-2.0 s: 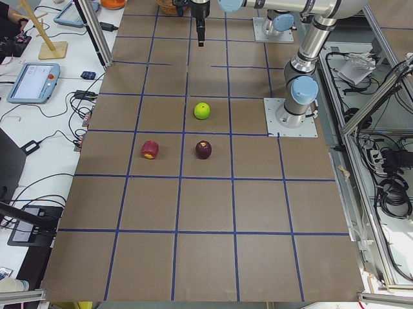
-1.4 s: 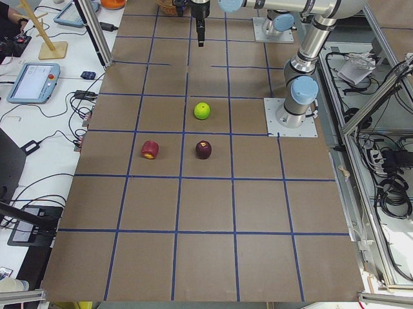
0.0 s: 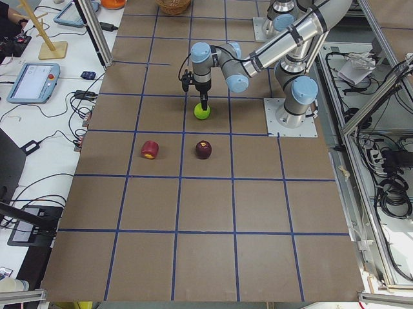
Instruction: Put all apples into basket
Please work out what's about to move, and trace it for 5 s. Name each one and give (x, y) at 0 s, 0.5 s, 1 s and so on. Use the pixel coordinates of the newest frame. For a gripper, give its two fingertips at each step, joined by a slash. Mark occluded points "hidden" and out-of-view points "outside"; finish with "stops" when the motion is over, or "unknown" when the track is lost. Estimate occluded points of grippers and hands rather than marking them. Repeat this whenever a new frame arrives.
green apple: (202, 111) (202, 111) (198, 99) (192, 81) (188, 66) (190, 62) (190, 62) (190, 62) hidden hidden (190, 62)
robot's left gripper: (205, 110)/(204, 97) (202, 117)/(202, 104) (202, 119)/(201, 106) (194, 101)/(190, 90) (191, 72)/(185, 62) (194, 67)/(189, 58) (192, 66)/(186, 55) (186, 69)/(180, 57) (196, 89)/(195, 76) (195, 123)/(197, 109) (199, 143)/(202, 128)
robot's right gripper: outside outside outside outside outside outside outside (190, 6)/outside (191, 44)/(191, 35) (190, 61)/(190, 52) (190, 66)/(191, 57)

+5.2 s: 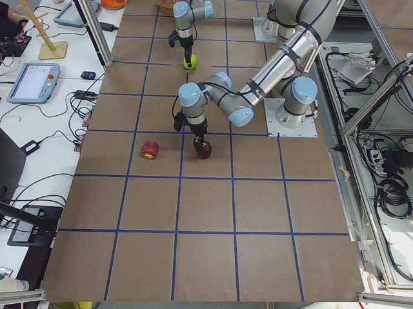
green apple: (190, 62) (185, 41) (180, 21) (174, 1) hidden hidden hidden (172, 1) hidden hidden hidden
dark red apple: (203, 149) (202, 148) (201, 146) (200, 144) (188, 102) (189, 87) (190, 74) (192, 64) stops
robot's left gripper: (201, 148)/(205, 133) (205, 155)/(208, 140) (204, 158)/(206, 143) (201, 152)/(203, 140) (191, 114)/(189, 103) (192, 75)/(189, 66) (196, 68)/(193, 59) (193, 67)/(188, 57) (184, 65)/(178, 53) (174, 90)/(172, 76) (159, 124)/(163, 108)
robot's right gripper: (191, 67)/(192, 58) (189, 66)/(190, 58) (175, 34)/(175, 26) (177, 1)/outside outside outside outside outside (177, 11)/(175, 5) (187, 41)/(186, 32) (191, 61)/(191, 51)

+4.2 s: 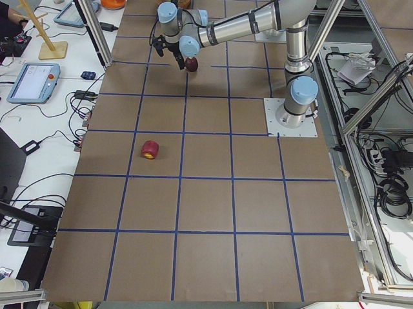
red and yellow apple: (150, 149) (150, 149) (150, 149) (150, 149) (156, 136) (163, 123) (171, 102) (180, 69) (183, 65) (187, 61) (187, 61)
robot's left gripper: (181, 72)/(176, 60) (169, 105)/(168, 91) (152, 137)/(158, 122) (149, 154)/(156, 139) (148, 157)/(154, 144) (158, 142)/(161, 131) (173, 103)/(171, 93) (184, 73)/(180, 64) (191, 65)/(188, 57) (192, 62)/(188, 51) (194, 55)/(190, 43)
robot's right gripper: (180, 24)/(179, 16) (190, 52)/(190, 42) (192, 65)/(192, 55) (194, 69)/(194, 59) (189, 63)/(189, 56) (182, 24)/(181, 17) outside outside outside outside (179, 11)/(176, 2)

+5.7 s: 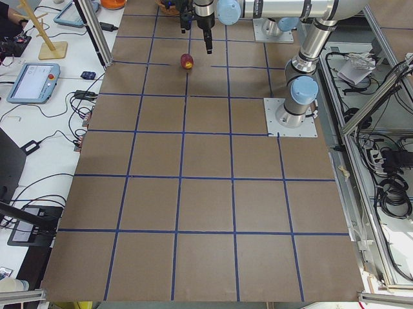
red and yellow apple: (187, 61) (187, 61) (187, 61) (184, 52) hidden hidden hidden hidden hidden hidden hidden
robot's left gripper: (209, 55)/(207, 42) (202, 52)/(202, 40) (197, 51)/(198, 38) stops
robot's right gripper: (187, 42)/(188, 34) (191, 61)/(191, 52) (187, 67)/(187, 57) (183, 62)/(183, 56) (172, 25)/(173, 18) outside outside outside outside outside outside

